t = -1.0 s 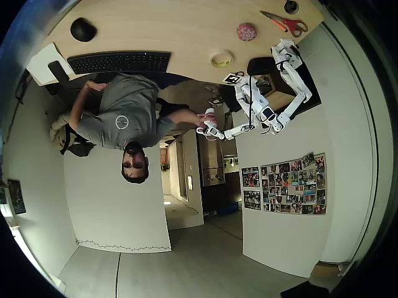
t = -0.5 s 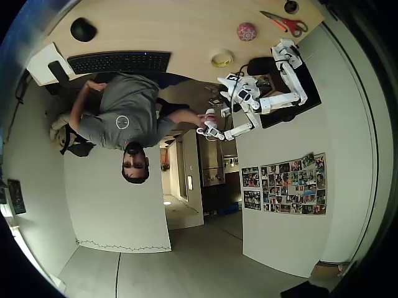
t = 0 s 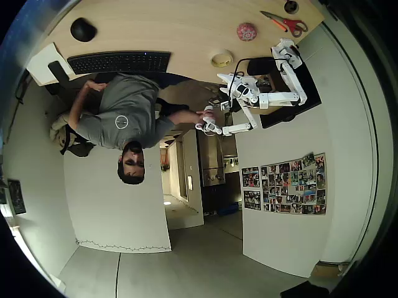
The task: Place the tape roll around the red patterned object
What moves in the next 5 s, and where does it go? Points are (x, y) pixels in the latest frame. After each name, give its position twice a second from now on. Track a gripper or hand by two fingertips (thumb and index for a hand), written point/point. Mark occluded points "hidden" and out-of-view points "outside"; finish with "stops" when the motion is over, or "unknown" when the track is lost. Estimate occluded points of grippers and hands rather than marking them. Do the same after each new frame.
masking tape roll: (221, 58) (221, 58) (220, 60) (218, 61) (216, 65) (236, 67) (248, 45) (251, 34) (245, 31) stops
white robot gripper: (217, 75)/(220, 74) (219, 63)/(227, 61) (218, 66)/(223, 64) (216, 69)/(220, 67) (216, 73)/(216, 70) (229, 76)/(232, 74) (242, 58)/(244, 53) (244, 48)/(248, 44) (238, 54)/(243, 46) (239, 75)/(246, 59) (240, 84)/(248, 66)
human hand on the left: (100, 90)/(107, 85) (100, 90)/(107, 84) (100, 90)/(107, 84) (100, 90)/(107, 84) (100, 90)/(108, 84) (100, 90)/(108, 84) (101, 89)/(108, 84) (100, 89)/(107, 84) (101, 89)/(108, 84) (105, 87)/(115, 83) (124, 79)/(140, 81)
human hand on the right: (206, 112)/(199, 126) (205, 108)/(198, 119) (205, 108)/(199, 119) (205, 109)/(200, 119) (206, 110)/(202, 122) (219, 110)/(215, 122) (219, 93)/(216, 104) (218, 91)/(215, 102) (218, 95)/(212, 109) (222, 111)/(215, 127) (221, 114)/(213, 131)

